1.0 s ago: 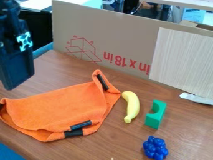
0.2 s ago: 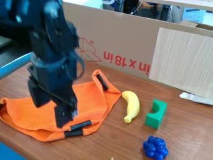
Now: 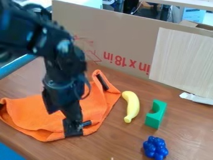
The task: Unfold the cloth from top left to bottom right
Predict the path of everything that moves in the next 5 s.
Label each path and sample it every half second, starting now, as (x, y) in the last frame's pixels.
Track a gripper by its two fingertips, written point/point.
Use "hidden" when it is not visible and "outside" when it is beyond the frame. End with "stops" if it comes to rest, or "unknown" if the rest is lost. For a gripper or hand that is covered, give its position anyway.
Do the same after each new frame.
orange cloth: (63, 109) (63, 109) (63, 109) (61, 109) (60, 109) (58, 110) (57, 108) (57, 107) (53, 103) (48, 99) (43, 95)
black robot gripper: (68, 134)/(51, 113) (71, 131)/(57, 111) (75, 135)/(62, 115) (72, 132)/(62, 117) (69, 129)/(63, 119) (67, 126)/(63, 121) (51, 105)/(48, 101) (36, 87)/(33, 84) (31, 74)/(29, 71) (29, 67)/(27, 64) (27, 59)/(25, 56)

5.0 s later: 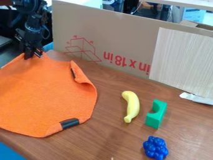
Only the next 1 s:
black robot gripper: (27, 59)/(25, 56) (31, 64)/(20, 52) (23, 58)/(2, 49)

